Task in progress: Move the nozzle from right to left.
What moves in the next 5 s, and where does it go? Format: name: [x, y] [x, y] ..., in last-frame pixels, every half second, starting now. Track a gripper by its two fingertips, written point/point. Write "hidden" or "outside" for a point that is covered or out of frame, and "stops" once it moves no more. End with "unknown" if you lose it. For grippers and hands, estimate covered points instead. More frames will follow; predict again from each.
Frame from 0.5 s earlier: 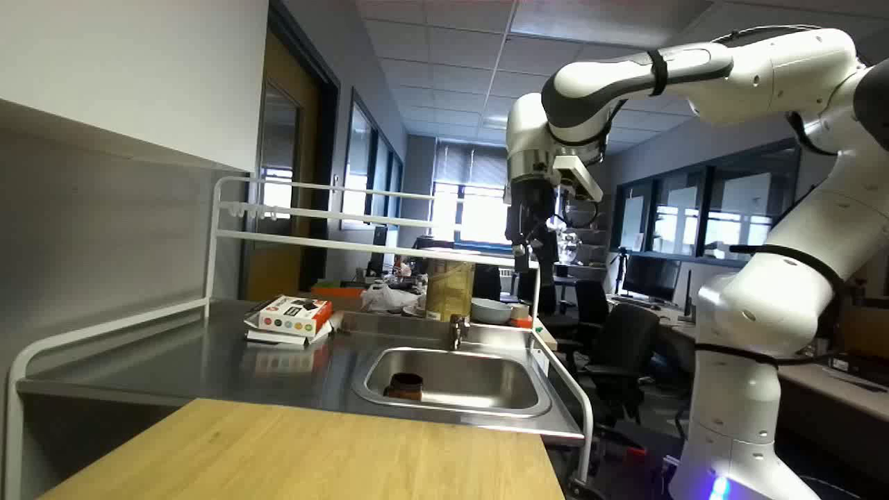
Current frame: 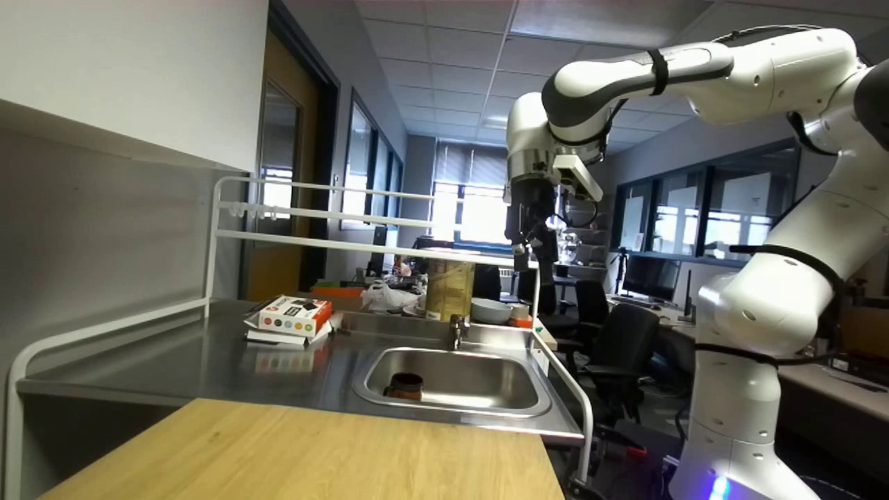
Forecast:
gripper: [545, 282]/[522, 270] [544, 285]/[521, 275] [525, 292]/[499, 282] [488, 296]/[457, 287] [474, 303]/[441, 295] [472, 307]/[440, 300] [473, 324]/[442, 319] [463, 339]/[442, 337] [454, 341]/[450, 340] [449, 341]/[446, 341] [430, 339]/[426, 339]

